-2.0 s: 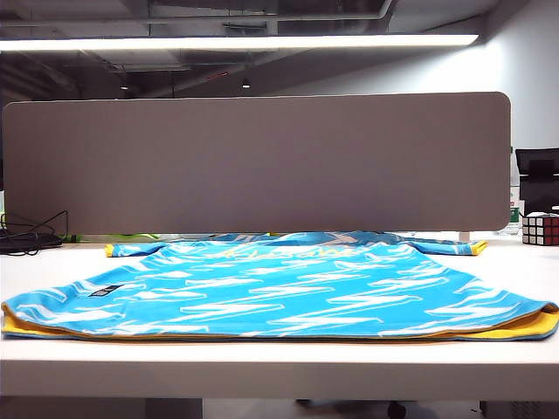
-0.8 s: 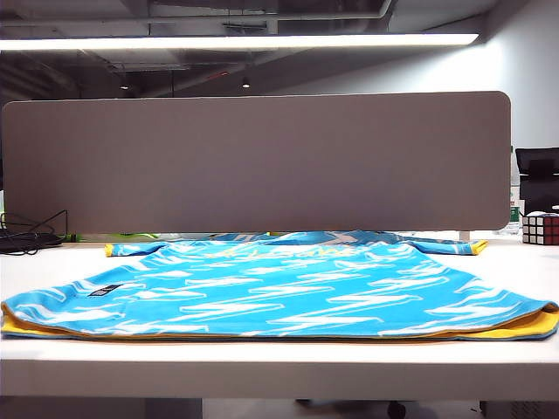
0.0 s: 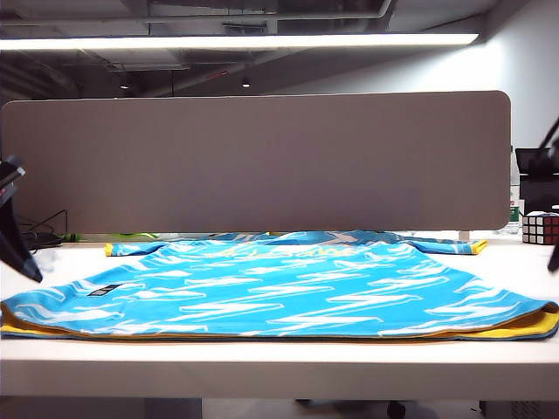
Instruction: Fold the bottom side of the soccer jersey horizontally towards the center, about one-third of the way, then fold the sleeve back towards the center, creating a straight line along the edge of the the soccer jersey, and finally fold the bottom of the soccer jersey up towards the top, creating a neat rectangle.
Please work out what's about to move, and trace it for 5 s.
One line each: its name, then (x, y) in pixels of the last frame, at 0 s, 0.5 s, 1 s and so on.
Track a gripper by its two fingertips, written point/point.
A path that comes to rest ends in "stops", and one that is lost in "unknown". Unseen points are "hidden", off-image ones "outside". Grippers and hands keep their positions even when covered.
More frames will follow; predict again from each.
blue soccer jersey: (284, 288) (284, 288) (284, 288) (284, 289) (271, 289) (278, 221) (278, 179) (281, 224) (284, 276) (284, 282) (284, 283)
robot's left gripper: outside/(40, 285) outside/(37, 289) (36, 328)/(75, 294) (91, 320)/(92, 320) (53, 254)/(58, 249) outside outside (52, 106)/(56, 102) (120, 224)/(142, 204) (29, 236)/(63, 209) outside/(35, 245)
robot's right gripper: (553, 273)/outside (517, 289)/outside (467, 286)/(513, 316) (479, 311)/(483, 314) (486, 203)/(491, 207) outside outside (512, 71)/(516, 74) (418, 174)/(445, 190) (521, 175)/outside (543, 232)/outside

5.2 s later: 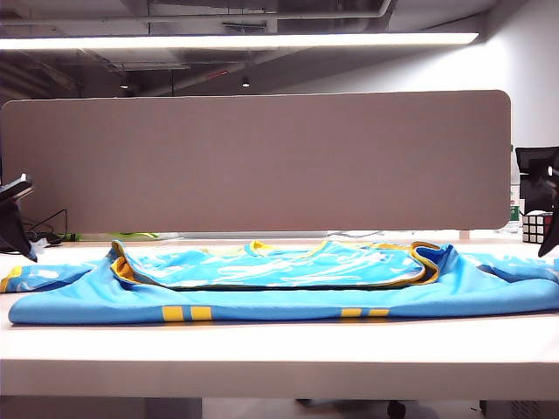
blue soccer jersey: (284, 283) (284, 283) (284, 283) (280, 280) (277, 278) (280, 288) (281, 292) (281, 292) (281, 292) (283, 292) (283, 296)
robot's left gripper: outside/(34, 263) (32, 291)/(65, 267) (59, 270)/(62, 267) (137, 194)/(139, 192) (197, 271)/(200, 268) (153, 305)/(193, 280) (79, 189)/(124, 165) outside/(58, 270) (1, 327)/(61, 297) (62, 337)/(110, 297) (90, 330)/(95, 326)
robot's right gripper: (543, 256)/outside (519, 259)/outside (537, 276)/(540, 277) (447, 216)/(449, 217) (366, 300)/(368, 301) (353, 294)/(388, 308) (464, 139)/(499, 153) (546, 215)/outside (551, 282)/outside (506, 282)/(551, 320) (519, 300)/(523, 302)

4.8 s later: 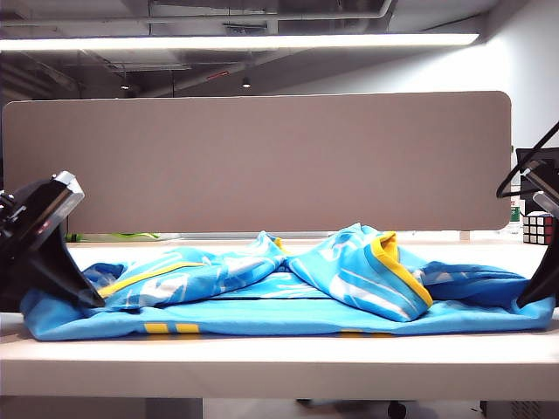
blue soccer jersey: (286, 293) (280, 283) (278, 247) (282, 247) (293, 254) (300, 260) stops
robot's left gripper: (86, 335)/(94, 329) (46, 293)/(52, 287) outside (93, 160)/(98, 155) (171, 208)/(177, 202) (146, 200)/(171, 170) (96, 76)/(102, 70) outside outside outside outside
robot's right gripper: (525, 307)/(529, 310) (531, 215)/(534, 219) outside (506, 146)/(509, 148) (443, 189)/(445, 191) (430, 146)/(444, 168) (483, 34)/(486, 37) outside outside outside outside

